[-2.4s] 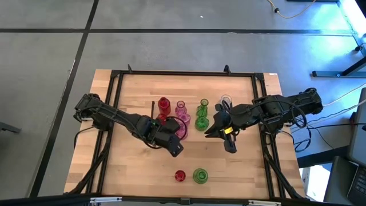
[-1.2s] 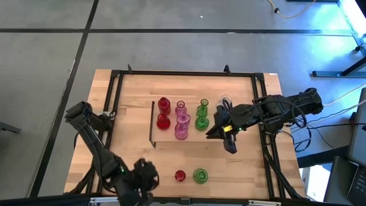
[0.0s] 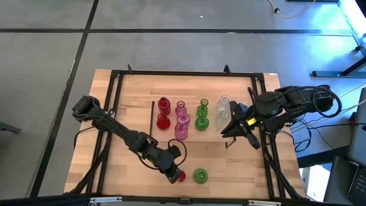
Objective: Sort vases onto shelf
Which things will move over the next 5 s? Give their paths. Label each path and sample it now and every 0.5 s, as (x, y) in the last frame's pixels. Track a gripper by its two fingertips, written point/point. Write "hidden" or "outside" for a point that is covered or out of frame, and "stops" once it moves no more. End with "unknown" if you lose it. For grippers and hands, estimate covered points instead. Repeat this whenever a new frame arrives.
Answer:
red cylindrical glass vase: (180, 176) (180, 176) (180, 176) (180, 176) (180, 178) (180, 180) (175, 174) (162, 155) (153, 139) (155, 135) (160, 135)
robot's left gripper: (179, 176)/(179, 176) (175, 172)/(178, 174) (176, 172)/(179, 174) (177, 171)/(179, 173) (178, 172)/(181, 174) (178, 177)/(180, 178) (176, 180)/(176, 180) (171, 164)/(171, 164) (149, 135)/(149, 135) (154, 133)/(154, 133) (157, 132)/(157, 132)

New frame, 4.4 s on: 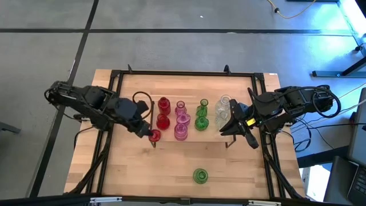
red cylindrical glass vase: (154, 136) (160, 135) (161, 133) (161, 133) (161, 133) (161, 134) (162, 144) (163, 160) (166, 170) (172, 170) (178, 170)
robot's left gripper: (152, 134)/(152, 134) (157, 133)/(157, 133) (158, 128)/(158, 128) (157, 129)/(157, 129) (157, 128)/(157, 128) (157, 127)/(158, 127) (157, 127)/(158, 127) (156, 122)/(157, 122) (149, 140)/(150, 141) (161, 184)/(162, 186) (178, 193)/(179, 195)

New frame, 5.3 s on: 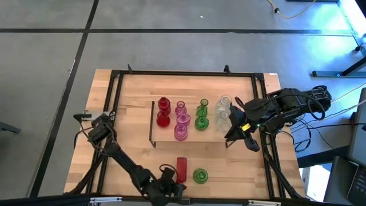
robot's left gripper: (185, 187)/(186, 188) (184, 197)/(185, 197) (174, 198)/(175, 199) (172, 199)/(174, 201) (174, 194)/(177, 201) (174, 182)/(178, 188) (176, 182)/(179, 188) (178, 181)/(183, 185) (180, 174)/(178, 182) (178, 165)/(172, 170) (190, 162)/(181, 171)
robot's right gripper: (226, 141)/(225, 139) (227, 143)/(227, 141) (227, 143)/(227, 141) (220, 140)/(220, 138) (214, 143)/(213, 142) (217, 147)/(216, 145) (221, 146)/(221, 144) (221, 146)/(221, 145) (218, 147)/(218, 145) (216, 144)/(215, 142) (214, 141)/(214, 139)

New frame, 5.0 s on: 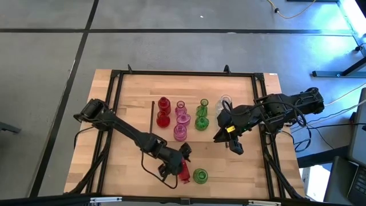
red cylindrical glass vase: (182, 169) (180, 170) (181, 169) (179, 168) (182, 167) (178, 167) (171, 157) (164, 145) (169, 147) (177, 147) (182, 142)
robot's left gripper: (190, 162)/(181, 171) (184, 169)/(173, 173) (187, 166)/(177, 170) (182, 164)/(175, 168) (188, 162)/(183, 170) (177, 167)/(175, 178) (165, 150)/(172, 159) (164, 140)/(172, 146) (165, 145)/(172, 153) (178, 137)/(183, 148) (181, 133)/(185, 145)
robot's right gripper: (214, 141)/(214, 139) (215, 142)/(215, 141) (215, 142)/(214, 141) (215, 142)/(215, 141) (215, 143)/(215, 141) (216, 144)/(216, 142) (217, 145)/(216, 143) (218, 147)/(218, 145) (208, 144)/(207, 142) (193, 139)/(191, 133) (193, 136)/(192, 132)

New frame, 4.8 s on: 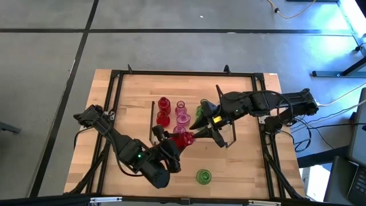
red cylindrical glass vase: (181, 141) (183, 142) (180, 136) (176, 134) (173, 136) (169, 138) (165, 140) (161, 134) stops
robot's left gripper: (180, 134)/(185, 145) (184, 133)/(188, 145) (182, 130)/(187, 142) (176, 124)/(180, 138) (172, 122)/(177, 135) (160, 131)/(162, 142) (157, 136)/(159, 146) (155, 137)/(157, 147) (151, 140)/(152, 149) (150, 149)/(153, 157) (158, 149)/(158, 149)
robot's right gripper: (192, 137)/(190, 130) (192, 137)/(192, 135) (191, 136)/(191, 136) (192, 136)/(192, 136) (189, 132)/(189, 132) (172, 136)/(172, 136) (164, 137)/(164, 137) (161, 131)/(161, 131) stops

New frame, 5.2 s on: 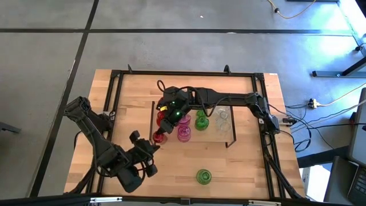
robot's left gripper: (160, 147)/(160, 147) (159, 144)/(159, 144) (159, 144)/(159, 144) (159, 141)/(159, 141) (159, 142)/(159, 142) (159, 142)/(159, 142) (159, 140)/(159, 140) (161, 138)/(161, 138) (164, 137)/(164, 137) (150, 142)/(150, 142) (134, 161)/(134, 161)
robot's right gripper: (157, 133)/(157, 133) (157, 133)/(157, 133) (157, 133)/(157, 133) (158, 133)/(158, 133) (157, 133)/(158, 132) (157, 131)/(158, 130) (157, 127)/(158, 125) (160, 114)/(161, 112) (175, 101)/(176, 98) (214, 127)/(213, 123) (221, 167)/(219, 163)

